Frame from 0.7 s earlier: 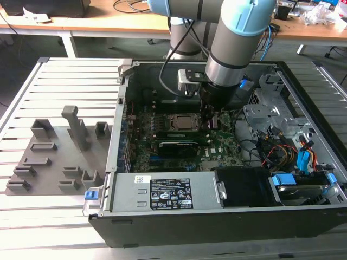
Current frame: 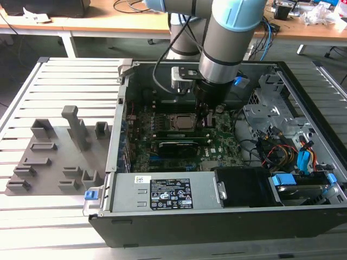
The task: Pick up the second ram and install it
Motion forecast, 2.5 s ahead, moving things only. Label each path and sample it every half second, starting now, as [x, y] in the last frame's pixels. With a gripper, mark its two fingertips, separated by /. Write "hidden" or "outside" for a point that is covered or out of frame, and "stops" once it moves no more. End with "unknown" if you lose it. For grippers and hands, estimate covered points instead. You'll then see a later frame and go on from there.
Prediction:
black robot gripper: [198, 130]/[200, 121] [183, 129]/[185, 121] [176, 129]/[178, 120] [178, 128]/[181, 120] [181, 128]/[183, 119] [184, 128]/[186, 119]

